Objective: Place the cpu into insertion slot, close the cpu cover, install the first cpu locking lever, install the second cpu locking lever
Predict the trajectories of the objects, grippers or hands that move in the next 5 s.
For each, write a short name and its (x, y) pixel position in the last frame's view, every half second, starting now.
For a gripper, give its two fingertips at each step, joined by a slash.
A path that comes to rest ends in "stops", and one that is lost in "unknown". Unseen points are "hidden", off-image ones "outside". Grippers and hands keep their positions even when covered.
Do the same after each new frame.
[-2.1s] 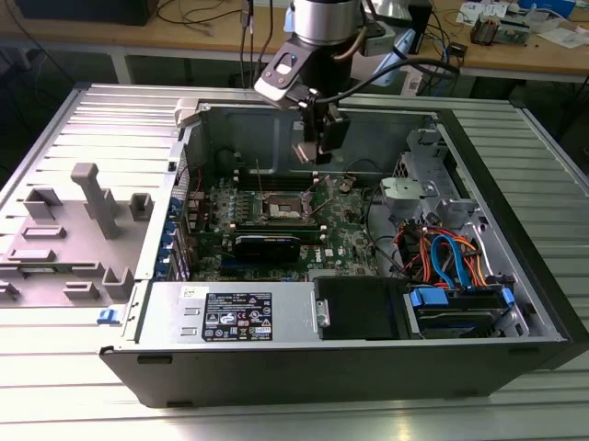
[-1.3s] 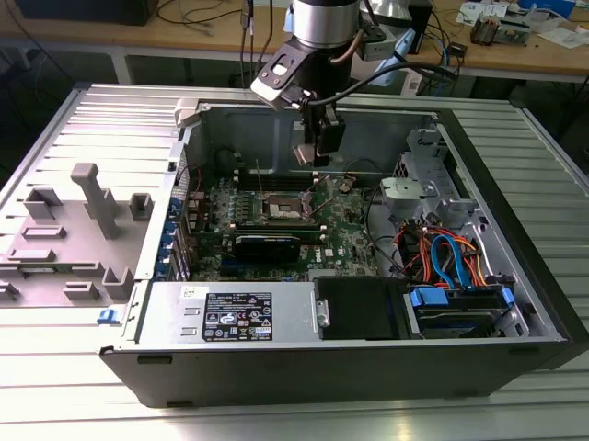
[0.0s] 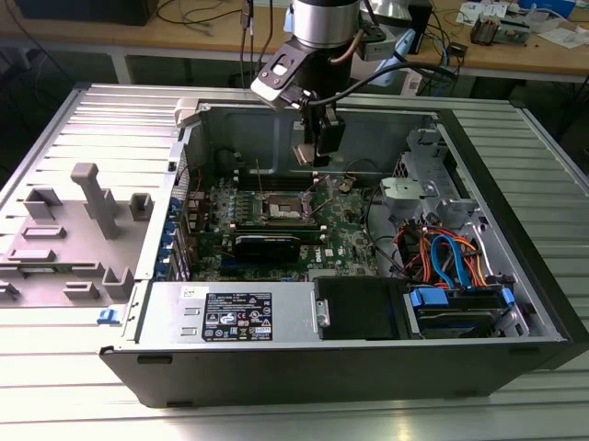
gripper: (319, 165)/(311, 146) (319, 165)/(311, 147) (318, 166)/(312, 148) (317, 168)/(312, 149) (316, 169)/(313, 150) (316, 170)/(314, 151) (316, 170)/(314, 151) (309, 172)/(308, 153) stops

